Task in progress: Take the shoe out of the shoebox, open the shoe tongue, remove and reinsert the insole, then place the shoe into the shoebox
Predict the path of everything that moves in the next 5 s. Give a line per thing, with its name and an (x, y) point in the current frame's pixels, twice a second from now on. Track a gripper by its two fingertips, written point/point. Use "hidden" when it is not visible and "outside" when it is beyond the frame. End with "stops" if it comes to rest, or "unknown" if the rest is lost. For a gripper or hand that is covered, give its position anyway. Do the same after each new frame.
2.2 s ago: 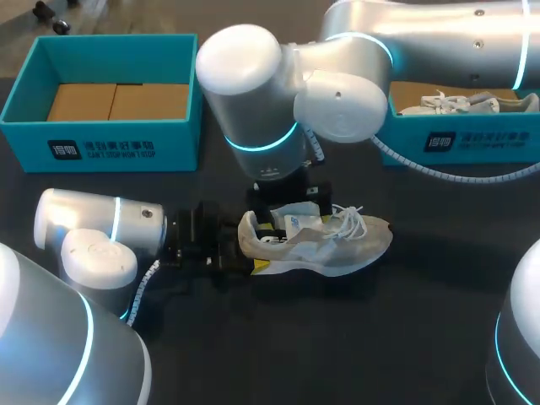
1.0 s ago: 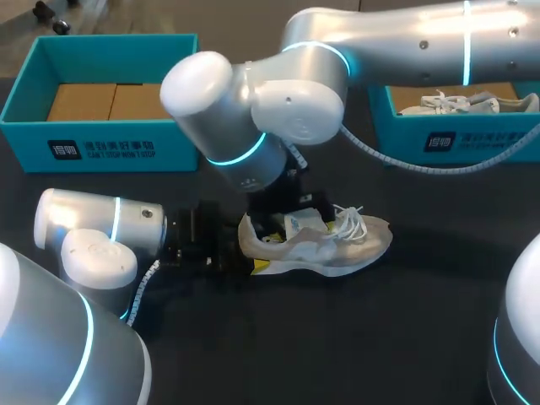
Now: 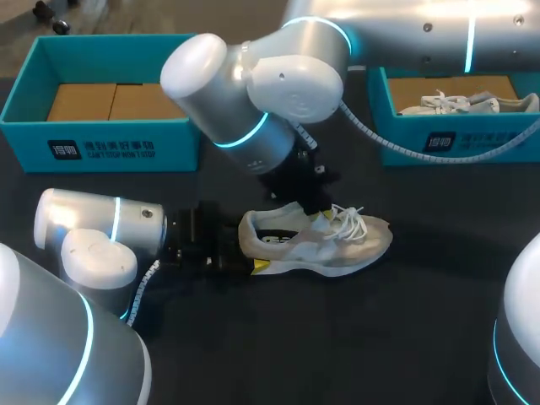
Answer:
robot's right gripper: (327, 218)/(329, 217) (348, 210)/(349, 210) (374, 211)/(376, 211) (389, 221)/(391, 220) (382, 226)/(413, 221) (362, 212)/(406, 203) (342, 193)/(384, 176) (307, 180)/(344, 150) (294, 180)/(312, 152) (292, 181)/(293, 180) (289, 196)/(289, 196)

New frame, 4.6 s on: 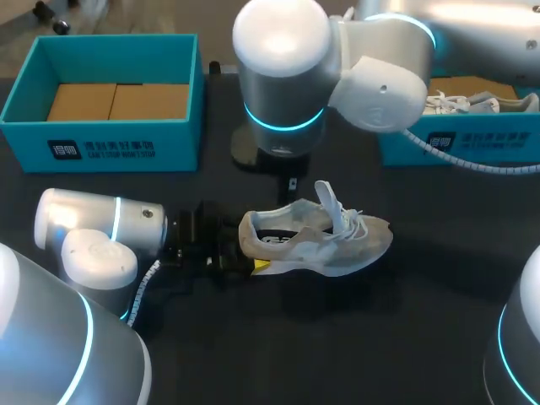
black insole with white logo: (315, 246) (315, 246) (315, 246) (315, 246) (315, 246) (315, 246) (315, 246) (315, 245) (316, 245) (319, 239) (308, 228)
robot's right gripper: (291, 190)/(291, 190) (289, 196)/(289, 196) (294, 202)/(294, 202) (297, 212)/(297, 212) (296, 226)/(296, 226) (303, 233)/(303, 232) (300, 237)/(298, 228) (295, 243)/(293, 238) (301, 245)/(300, 244) (310, 225)/(309, 225) (297, 205)/(297, 204)

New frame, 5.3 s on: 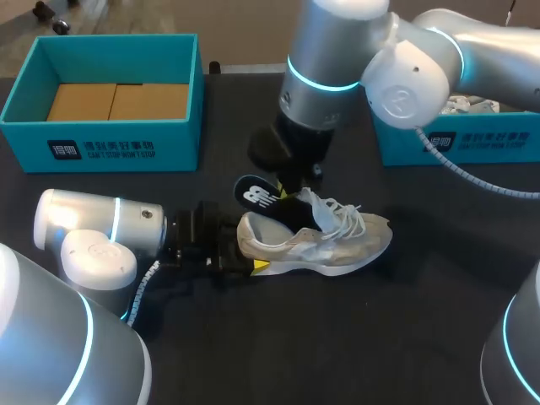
robot's right gripper: (286, 197)/(286, 196) (270, 199)/(268, 195) (281, 206)/(264, 176) (279, 208)/(261, 174) (281, 206)/(269, 177) (282, 204)/(275, 183) (286, 204)/(280, 190) (282, 206)/(277, 196) (274, 210)/(269, 204) (268, 213)/(265, 209) (263, 211)/(263, 210)

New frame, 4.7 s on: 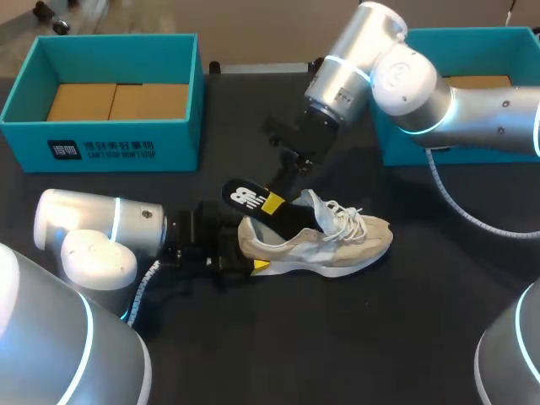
black insole with white logo: (290, 221) (288, 218) (283, 209) (279, 200) (274, 187) (267, 159) (266, 127) (268, 120) (272, 111) (280, 94) (288, 85)
robot's right gripper: (267, 213)/(264, 210) (261, 207)/(261, 207) (259, 192)/(259, 192) (259, 191)/(259, 191) (251, 171)/(251, 171) (246, 139)/(246, 139) (247, 107)/(247, 107) (253, 97)/(253, 97) (253, 90)/(253, 90) (270, 61)/(270, 61) (277, 47)/(276, 47)

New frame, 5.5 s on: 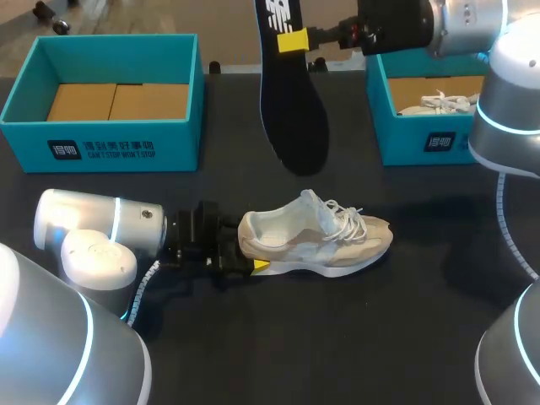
black insole with white logo: (292, 84) (308, 86) (330, 101) (321, 135) (322, 152) (327, 165) (329, 173) (330, 177) stops
robot's right gripper: (278, 45)/(278, 45) (292, 48)/(292, 49) (308, 59)/(308, 59) (299, 91)/(299, 91) (307, 119)/(307, 119) (315, 125)/(314, 125) (316, 127)/(316, 127) (319, 133)/(319, 133) stops

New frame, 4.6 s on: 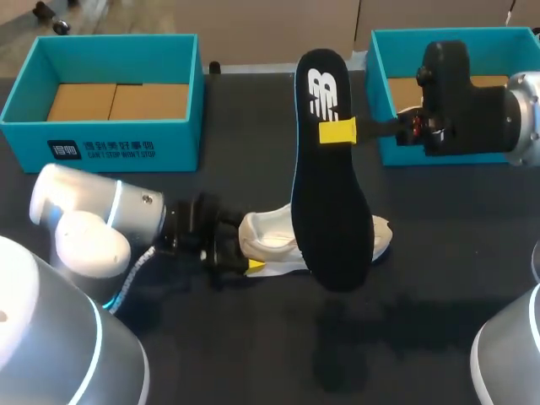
robot's left gripper: (260, 232)/(263, 265) (257, 227)/(259, 260) (257, 228)/(258, 262) (252, 217)/(253, 253) (252, 210)/(252, 246) (257, 205)/(257, 241) (258, 203)/(259, 239) (259, 203)/(260, 239) (259, 203)/(260, 239) (260, 210)/(263, 247) (262, 211)/(266, 249)

